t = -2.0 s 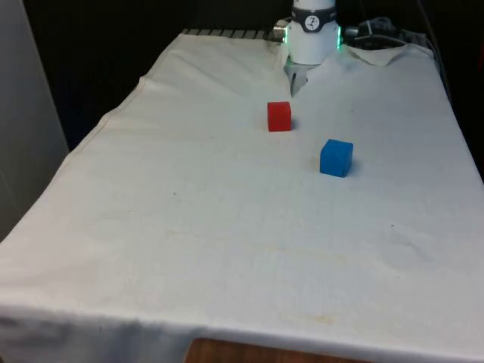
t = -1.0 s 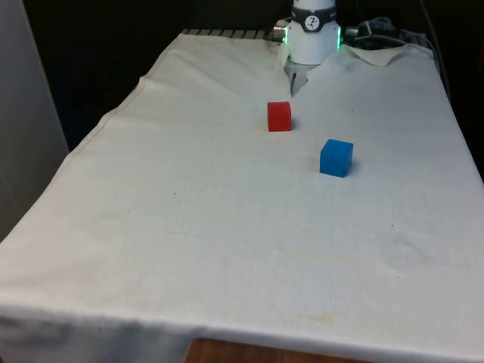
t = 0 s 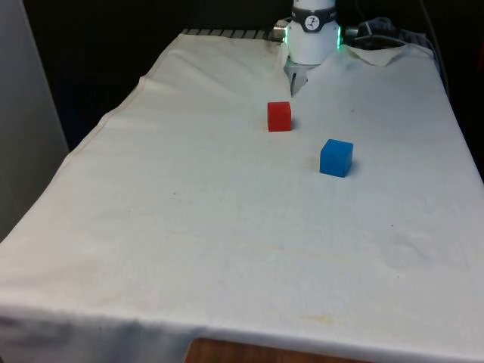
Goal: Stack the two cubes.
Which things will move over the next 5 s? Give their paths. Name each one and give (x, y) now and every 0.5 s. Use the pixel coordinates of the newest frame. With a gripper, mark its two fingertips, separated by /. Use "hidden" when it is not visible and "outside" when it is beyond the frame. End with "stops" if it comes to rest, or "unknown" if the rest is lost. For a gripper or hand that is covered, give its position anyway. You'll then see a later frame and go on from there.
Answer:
black robot gripper: outside outside (284, 22)/(333, 21) (285, 30)/(333, 28) (281, 47)/(328, 44) (277, 71)/(322, 67) (271, 87)/(315, 83) (264, 97)/(306, 93) (259, 104)/(302, 100) (259, 110)/(300, 107) (257, 113)/(299, 112)

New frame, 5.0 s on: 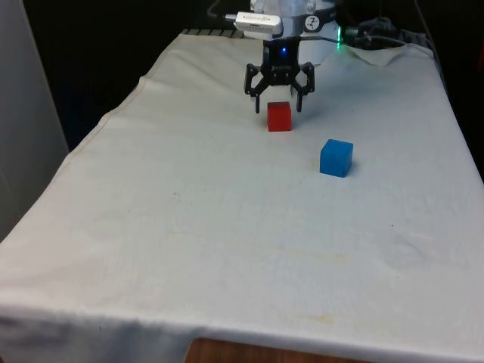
red cube: (279, 116) (279, 116) (278, 116) (280, 105) (283, 86) (289, 74) (302, 73) (317, 82) (334, 94) (347, 111) (352, 127)
black robot gripper: (257, 113)/(299, 112) (260, 118)/(296, 118) (263, 124)/(292, 123) (266, 115)/(293, 114) (269, 96)/(296, 94) (275, 85)/(303, 82) (287, 84)/(316, 81) (301, 94)/(332, 89) (317, 106)/(348, 102) (329, 123)/(361, 118) (334, 139)/(365, 134)

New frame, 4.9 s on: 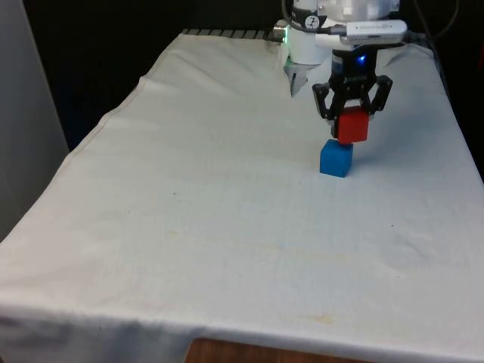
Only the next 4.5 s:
red cube: (352, 126) (348, 132) (343, 133) stops
black robot gripper: (335, 138)/(366, 132) (330, 144)/(362, 138) (326, 145)/(357, 141) (324, 148)/(359, 143) (319, 146)/(362, 140) (315, 133)/(365, 127) (314, 113)/(366, 108) (309, 100)/(363, 95) (303, 90)/(358, 87) (299, 85)/(355, 82)

